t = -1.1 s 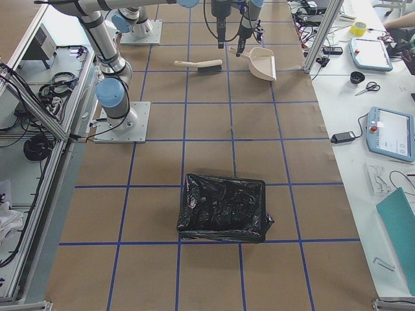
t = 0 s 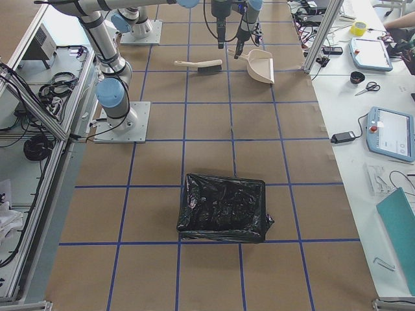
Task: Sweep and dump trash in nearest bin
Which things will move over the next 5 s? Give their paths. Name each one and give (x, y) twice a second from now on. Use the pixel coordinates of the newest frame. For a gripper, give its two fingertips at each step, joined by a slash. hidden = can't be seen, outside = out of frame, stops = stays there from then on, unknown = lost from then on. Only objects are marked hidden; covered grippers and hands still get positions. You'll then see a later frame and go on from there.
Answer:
robot's left gripper: (236, 56)/(235, 59) (236, 55)/(235, 59) (237, 52)/(236, 59) (239, 43)/(238, 54) (241, 29)/(241, 39) (236, 11)/(236, 22) (225, 1)/(225, 12) outside outside outside outside

